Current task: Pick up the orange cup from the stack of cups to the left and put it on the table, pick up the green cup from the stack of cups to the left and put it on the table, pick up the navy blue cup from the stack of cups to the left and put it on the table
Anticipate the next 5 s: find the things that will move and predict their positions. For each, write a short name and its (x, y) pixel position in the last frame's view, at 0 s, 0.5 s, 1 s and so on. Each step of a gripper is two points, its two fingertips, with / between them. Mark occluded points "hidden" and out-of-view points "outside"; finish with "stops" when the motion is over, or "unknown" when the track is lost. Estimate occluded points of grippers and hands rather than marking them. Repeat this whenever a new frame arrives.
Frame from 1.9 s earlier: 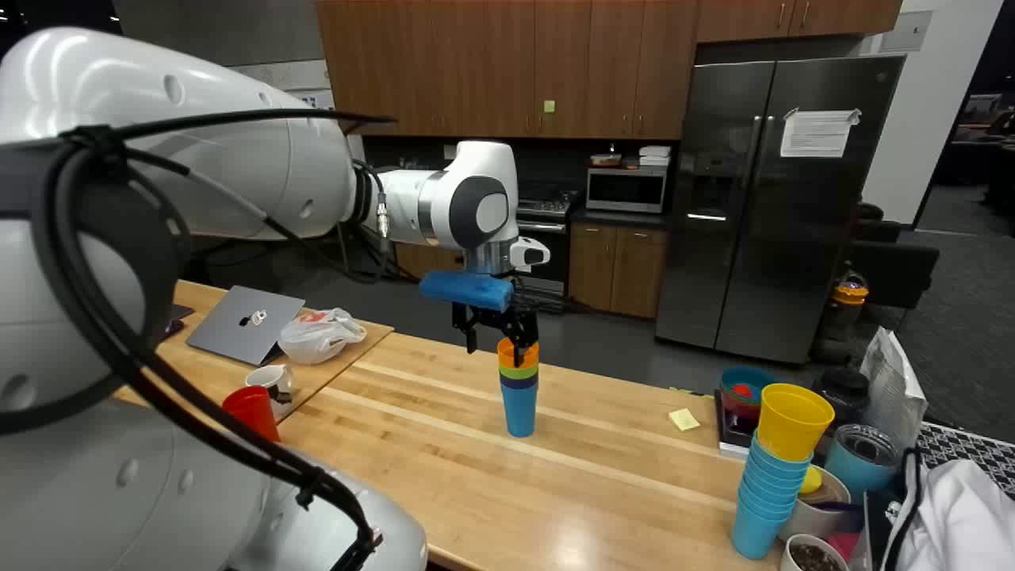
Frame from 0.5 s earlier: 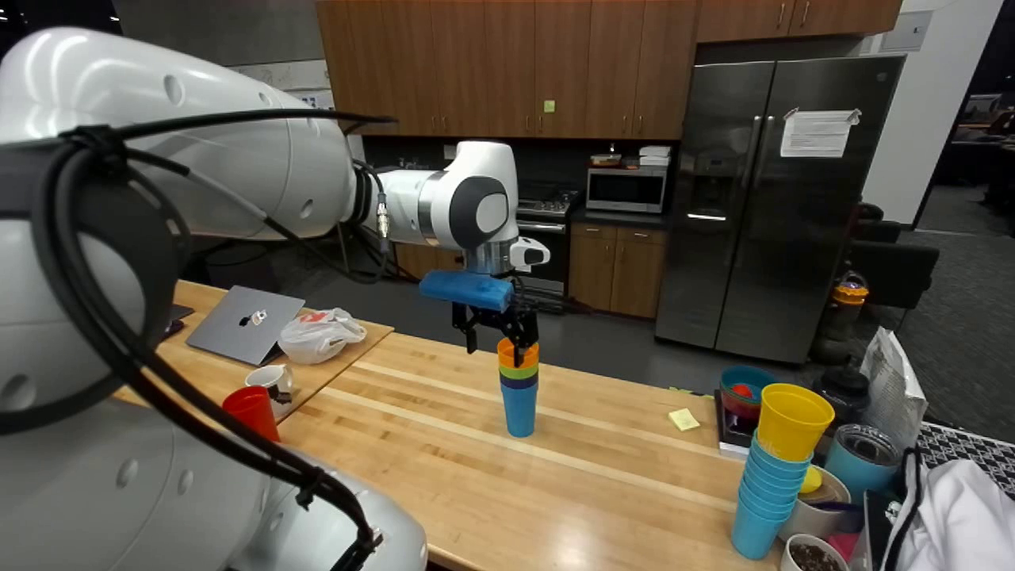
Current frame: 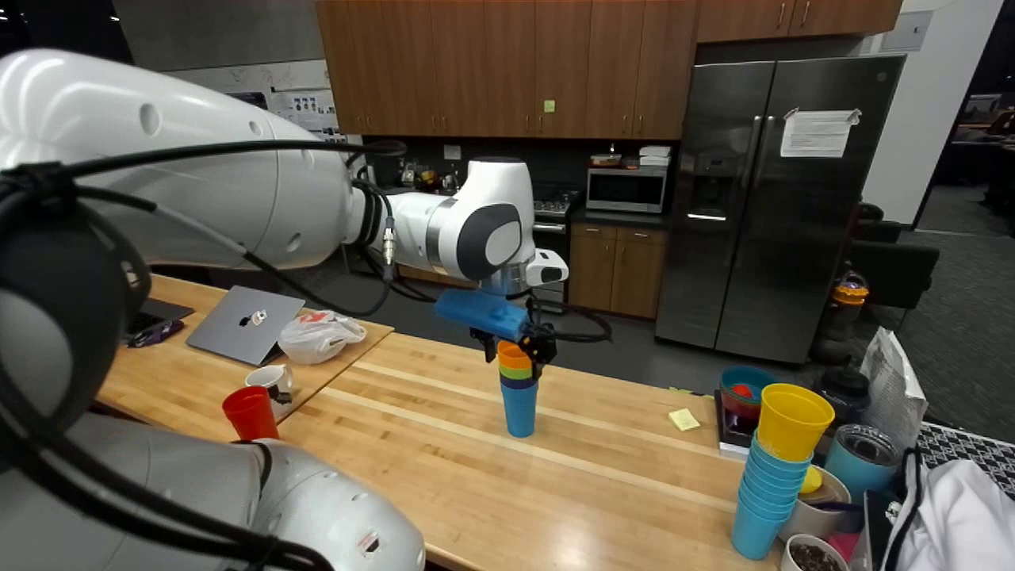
gripper: (537, 378)/(494, 362) (549, 383)/(505, 365) (549, 383)/(505, 365) (549, 383)/(505, 365) (549, 383)/(505, 365) (549, 383)/(505, 365) (549, 383)/(505, 365) (549, 383)/(505, 365) (569, 410)/(526, 386) (556, 393)/(514, 374) (545, 369)/(505, 355)

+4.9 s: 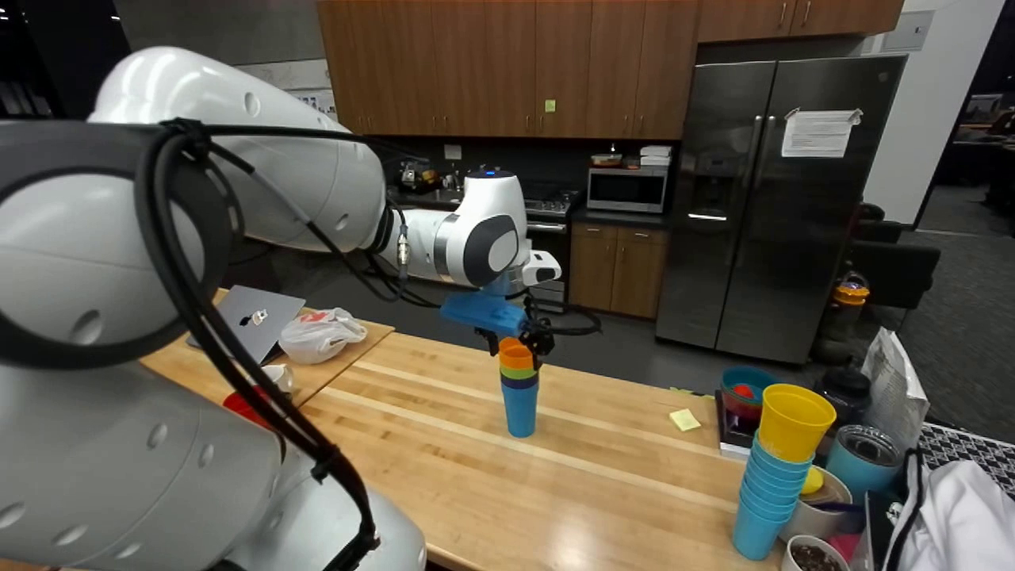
gripper: (539, 368)/(499, 355) (586, 388)/(545, 366) (562, 378)/(522, 361) (557, 377)/(517, 361) (557, 372)/(517, 356) (561, 351)/(523, 336) (559, 349)/(522, 335) (562, 351)/(526, 337) (554, 351)/(519, 339) (554, 357)/(520, 345) (545, 361)/(531, 356)

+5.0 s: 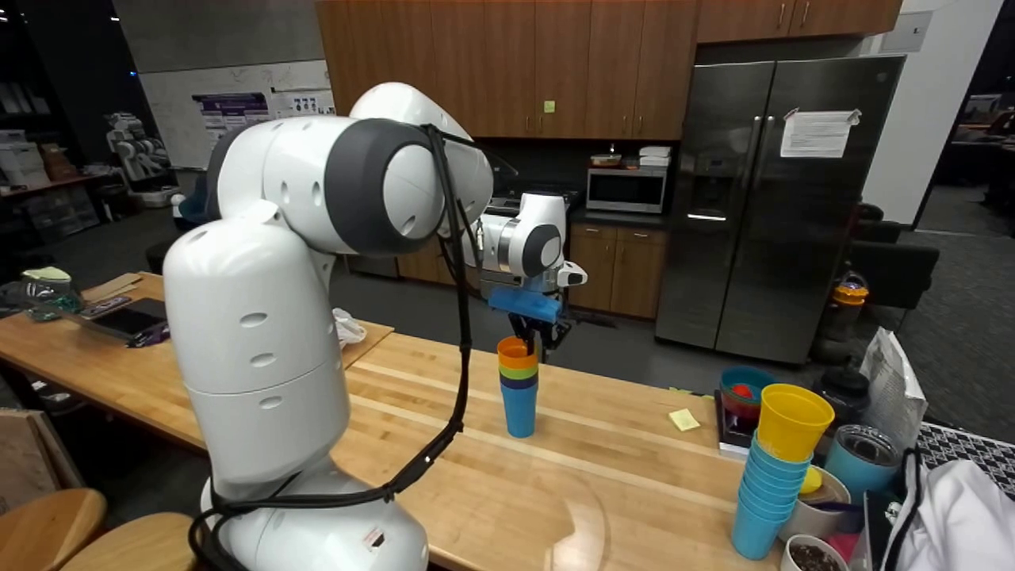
orange cup: (519, 374) (517, 370) (515, 366) (511, 354) (506, 338) (506, 324) (510, 307) (528, 309) (560, 332) (593, 355) (608, 376)
gripper: (545, 361)/(531, 356) (536, 355)/(534, 354) (533, 353)/(531, 353) (529, 340)/(528, 340) (523, 323)/(521, 323) (524, 312)/(523, 312) (524, 292)/(523, 292) (551, 293)/(550, 292) (595, 323)/(593, 322) (620, 359)/(619, 357) (623, 379)/(623, 378)

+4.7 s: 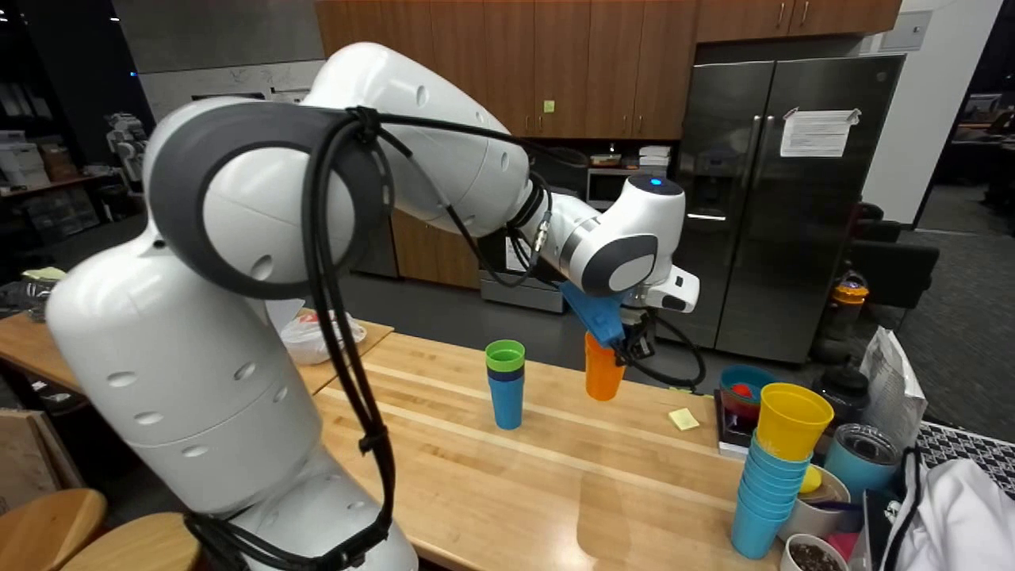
orange cup: (604, 363) (610, 382) (616, 401) (618, 417) (615, 423) stops
gripper: (620, 365)/(620, 364) (625, 386)/(624, 385) (632, 404)/(631, 402) (633, 415)/(632, 413) (629, 416)/(628, 415) (631, 415)/(623, 404) (625, 391)/(607, 370) (594, 351)/(571, 330) (563, 356)/(536, 338) (537, 359)/(508, 344) (535, 367)/(508, 353)

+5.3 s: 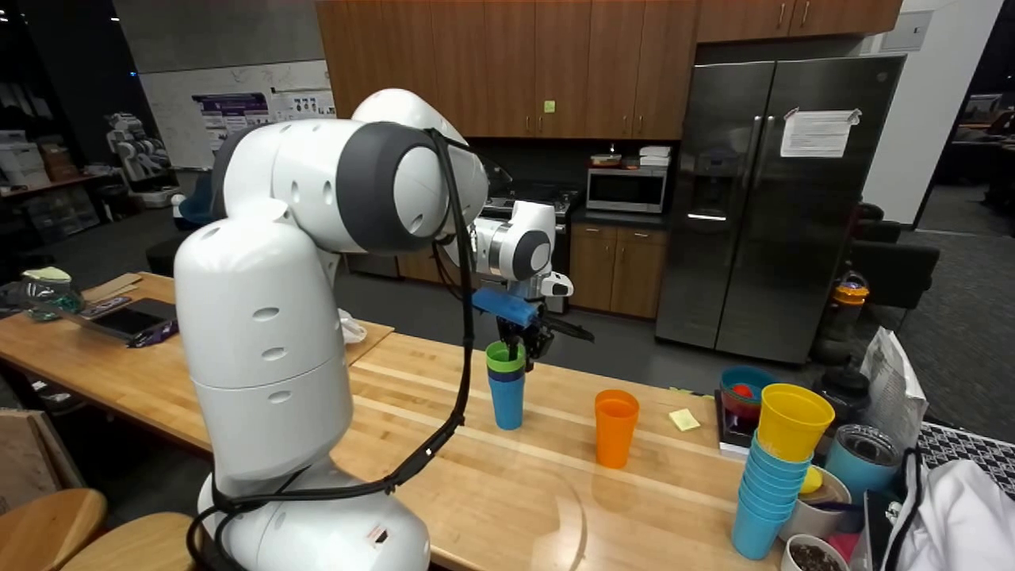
green cup: (506, 376) (506, 378) (505, 375) (501, 361) (500, 343) (498, 325) (515, 325) (540, 336) (555, 378) (570, 421) (573, 441)
gripper: (529, 370)/(513, 362) (521, 367)/(520, 367) (519, 365)/(518, 364) (515, 347)/(514, 346) (516, 330)/(515, 329) (515, 315)/(514, 315) (519, 305)/(518, 304) (559, 332)/(558, 331) (572, 380)/(571, 379) (582, 422)/(582, 421) (584, 449)/(584, 447)

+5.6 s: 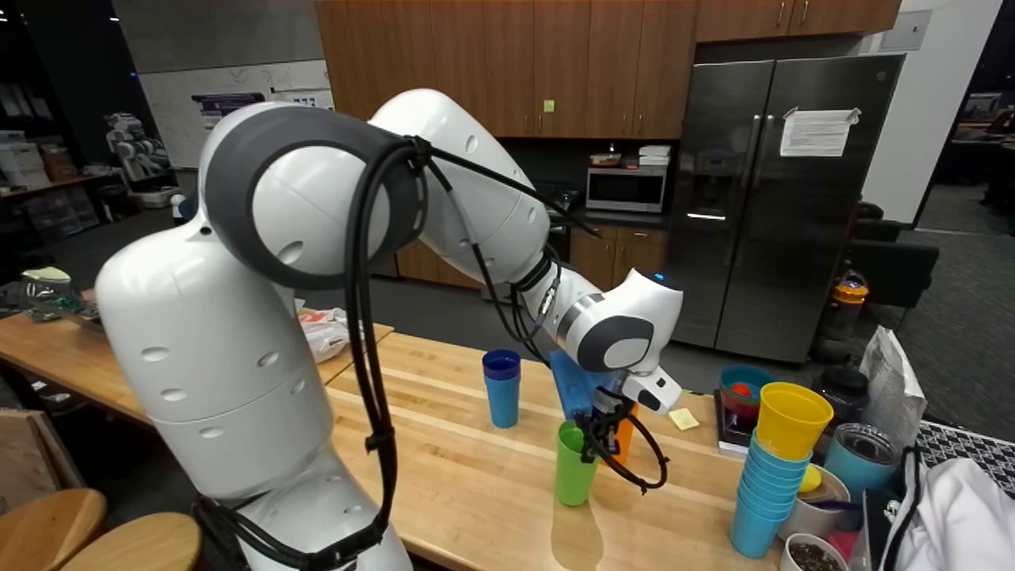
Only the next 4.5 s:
gripper: (586, 461)/(586, 459) (584, 452)/(579, 437) (582, 429)/(567, 398) (571, 397)/(551, 366) (560, 390)/(535, 363) (537, 377)/(509, 357) (538, 379)/(510, 361) (535, 385)/(508, 370) (524, 388)/(512, 382) (519, 380)/(518, 380)

